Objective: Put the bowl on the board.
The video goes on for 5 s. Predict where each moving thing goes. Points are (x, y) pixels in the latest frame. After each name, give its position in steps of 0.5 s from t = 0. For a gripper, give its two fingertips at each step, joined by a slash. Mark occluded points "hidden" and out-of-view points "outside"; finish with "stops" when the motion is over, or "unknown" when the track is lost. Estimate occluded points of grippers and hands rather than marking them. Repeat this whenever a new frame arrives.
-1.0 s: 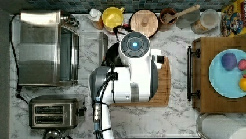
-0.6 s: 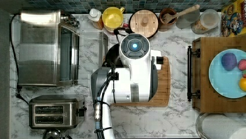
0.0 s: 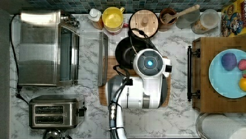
black bowl: (132, 53) (148, 72) (160, 81) (161, 81) (161, 80) (160, 83) stops
gripper: (144, 68)/(142, 65) (157, 89)/(156, 86) (165, 100)/(165, 97) (165, 98)/(165, 95) (164, 97)/(164, 94) (162, 103)/(161, 93) (162, 103)/(161, 93) (160, 104)/(159, 94) stops

